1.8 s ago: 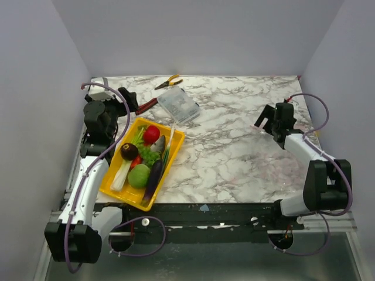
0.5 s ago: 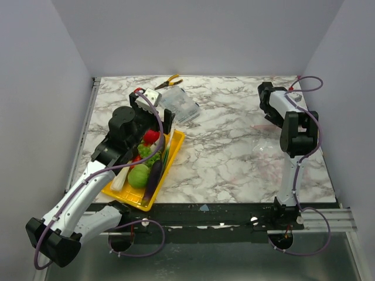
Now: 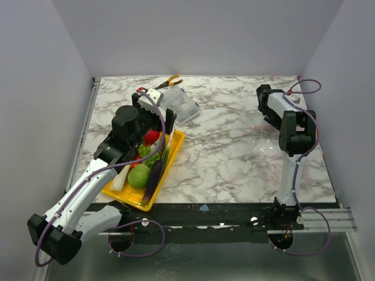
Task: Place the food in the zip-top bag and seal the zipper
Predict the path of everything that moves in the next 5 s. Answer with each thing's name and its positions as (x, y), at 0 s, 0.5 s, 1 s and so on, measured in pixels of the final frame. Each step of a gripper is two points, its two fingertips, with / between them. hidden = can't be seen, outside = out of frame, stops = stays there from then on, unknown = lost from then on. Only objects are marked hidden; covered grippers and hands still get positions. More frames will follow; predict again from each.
clear zip-top bag: (280, 159) (279, 160) (273, 160) (261, 149) (240, 151) (234, 151) (230, 149) (227, 146) (228, 145) (230, 144) (233, 144)
robot's left gripper: (156, 104)/(177, 114) (161, 106)/(180, 116) (170, 111)/(187, 121) (196, 127)/(208, 132) (208, 136)/(216, 137) (205, 137)/(212, 138) (208, 139)/(208, 139) (208, 138)/(208, 138) (209, 136)/(209, 136) (206, 135)/(207, 136) (192, 134)/(205, 138)
robot's right gripper: (277, 127)/(287, 134) (280, 137)/(280, 137) (272, 127)/(272, 127) (249, 122)/(249, 122) (220, 136)/(220, 136) (217, 137)/(217, 137) (213, 138)/(213, 138) (213, 137)/(215, 137) (220, 131)/(220, 131) (229, 128)/(229, 128) (225, 133)/(225, 133)

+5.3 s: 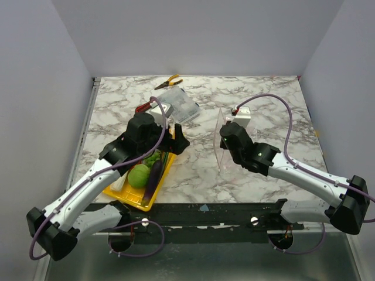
clear zip-top bag: (235, 143) (235, 143) (236, 143) (237, 143) (236, 143) (236, 142) (231, 137) (227, 134) (223, 132) (221, 132) (223, 136)
green onion: (167, 150) (167, 150) (167, 150) (167, 150) (166, 137) (179, 157) (185, 172) (193, 175) (205, 165) (205, 165) (198, 173)
robot's left gripper: (173, 136)/(189, 143) (156, 146)/(171, 149) (162, 144)/(172, 145) (168, 148)/(169, 148) (164, 118)/(164, 119) (187, 142)/(188, 142) (199, 164)/(199, 164) (206, 159)/(207, 159) (212, 147)/(212, 147) (208, 144)/(214, 137) (186, 155)/(196, 152)
robot's right gripper: (224, 133)/(224, 133) (223, 134)/(223, 134) (226, 134)/(226, 134) (225, 135)/(225, 135) (225, 135)/(225, 135) (224, 133)/(224, 133) (220, 125)/(220, 125) (217, 125)/(217, 125) (214, 129)/(214, 129) (211, 124)/(211, 124) (211, 126)/(211, 126)

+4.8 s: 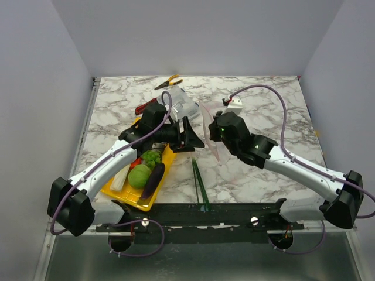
clear zip-top bag: (223, 135) (225, 136) (226, 137) (227, 139) (230, 137) (229, 137) (229, 137) (227, 137) (225, 136) (222, 133) (220, 130)
green onion: (198, 173) (198, 174) (201, 174) (202, 172) (190, 177) (190, 184) (189, 188) (192, 182) (198, 168) (204, 149) (207, 140)
robot's left gripper: (195, 149)/(204, 145) (185, 176)/(197, 175) (194, 178)/(204, 175) (202, 173)/(202, 173) (188, 172)/(189, 173) (197, 183)/(197, 183) (192, 186)/(193, 186) (193, 178)/(194, 178) (201, 167)/(201, 167) (205, 145)/(205, 144) (210, 135)/(210, 134)
robot's right gripper: (210, 125)/(210, 125) (214, 127)/(214, 127) (218, 128)/(218, 128) (221, 131)/(221, 131) (222, 127)/(222, 127) (218, 126)/(218, 126) (218, 126)/(218, 126) (217, 127)/(217, 127) (214, 128)/(214, 128) (210, 127)/(210, 127) (207, 127)/(207, 127)

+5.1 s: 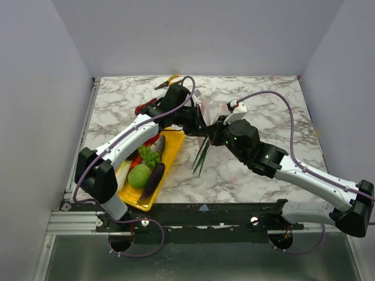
clear zip-top bag: (220, 130) (225, 134) (227, 137) (226, 139) (226, 139) (222, 136) (218, 148) (219, 146) (220, 143) (222, 139) (225, 137)
green onion: (207, 139) (209, 143) (214, 144) (222, 144) (224, 143) (220, 141) (209, 143) (210, 139) (211, 136) (213, 133) (217, 130)
robot's left gripper: (211, 135)/(212, 135) (215, 140)/(215, 140) (200, 142)/(210, 139) (183, 142)/(193, 144) (196, 151)/(206, 151) (211, 147)/(211, 147) (215, 142)/(215, 142) (209, 143)/(209, 143) (218, 147)/(218, 147) (216, 151)/(218, 150) (193, 141)/(204, 141)
robot's right gripper: (206, 127)/(206, 127) (204, 128)/(204, 128) (203, 126)/(203, 126) (211, 131)/(211, 131) (211, 131)/(211, 131) (220, 121)/(220, 121) (226, 108)/(226, 108) (233, 111)/(233, 111) (227, 114)/(227, 114) (230, 113)/(230, 113) (231, 113)/(231, 113)

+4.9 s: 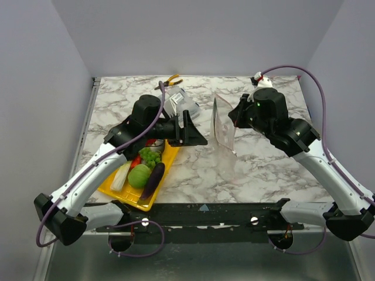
purple eggplant: (152, 182) (152, 182) (152, 182) (154, 171) (164, 146) (193, 121) (204, 122) (214, 124) (220, 137) (229, 146) (227, 147)
green cabbage: (139, 176) (139, 176) (139, 176) (140, 177) (145, 181) stops
robot's left gripper: (197, 143)/(207, 142) (160, 151)/(176, 152) (149, 165)/(167, 165) (154, 165)/(162, 166) (157, 126)/(164, 128) (189, 99)/(191, 102) (202, 99)/(203, 101) (205, 105)/(208, 106) (213, 119)/(218, 115) (193, 117)/(210, 113) (190, 129)/(206, 130)
robot's right gripper: (231, 113)/(231, 113) (231, 112)/(231, 112) (230, 112)/(230, 112) (229, 112)/(229, 112) (229, 112)/(229, 112) (226, 112)/(226, 112) (224, 113)/(224, 113) stops

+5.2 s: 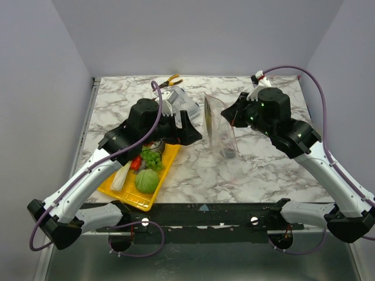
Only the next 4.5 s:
dark red round fruit: hidden hidden hidden (129, 152) (130, 150) (138, 134) (194, 129) (221, 129) (220, 129) (215, 134)
robot's left gripper: (184, 133)/(201, 135) (150, 159)/(169, 157) (124, 160)/(144, 150) (120, 154)/(138, 144) (124, 152)/(136, 145) (125, 142)/(134, 136) (186, 128)/(192, 134) (212, 127)/(218, 136) (211, 126)/(219, 134) (206, 133)/(216, 138)

